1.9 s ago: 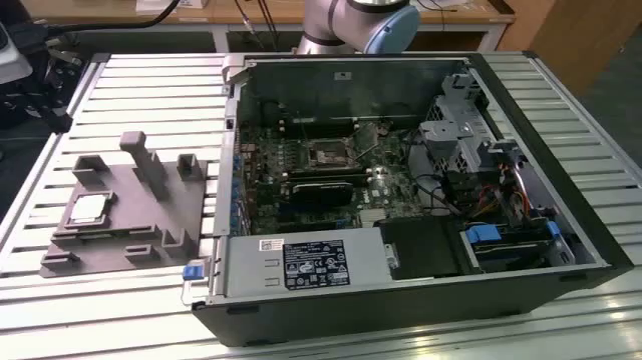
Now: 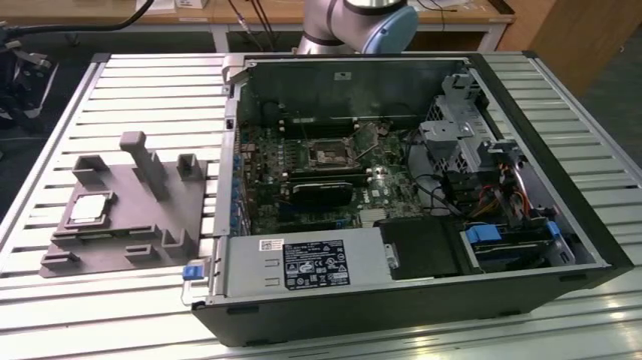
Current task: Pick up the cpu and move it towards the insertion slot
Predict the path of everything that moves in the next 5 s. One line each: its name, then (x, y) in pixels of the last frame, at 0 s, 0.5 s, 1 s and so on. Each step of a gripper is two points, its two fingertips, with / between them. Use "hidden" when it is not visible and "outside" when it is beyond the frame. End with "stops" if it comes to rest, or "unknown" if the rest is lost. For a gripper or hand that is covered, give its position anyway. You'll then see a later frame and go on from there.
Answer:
gripper: (40, 130)/(39, 130) (30, 132)/(30, 132) (39, 136)/(24, 137) (51, 140)/(18, 142) (62, 143)/(13, 146) (69, 147)/(13, 150) (71, 150)/(16, 153) (73, 152)/(19, 155) (75, 154)/(21, 157) stops

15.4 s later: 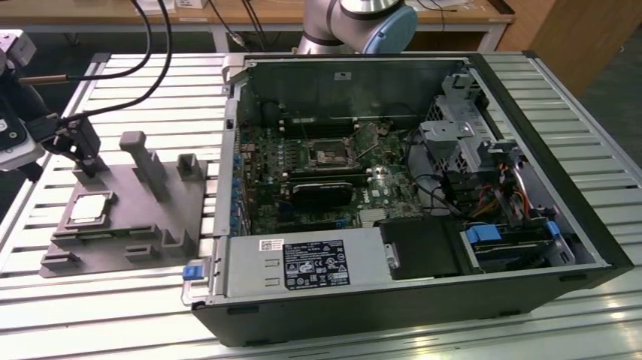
gripper: (92, 173)/(42, 176) (92, 173)/(43, 177) (93, 174)/(44, 177) (94, 175)/(44, 178) (94, 176)/(45, 180) (95, 177)/(46, 180) (96, 178)/(47, 182) (97, 180)/(49, 183) (98, 182)/(50, 185) (100, 185)/(53, 188) (102, 187)/(54, 190)

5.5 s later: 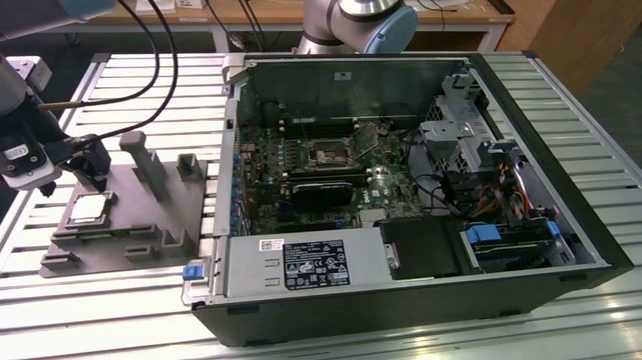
gripper: (102, 187)/(55, 191) (103, 188)/(56, 192) (104, 190)/(57, 193) (105, 193)/(59, 196) (107, 196)/(61, 200) (108, 199)/(63, 202) (109, 201)/(64, 204) (110, 203)/(66, 206) stops

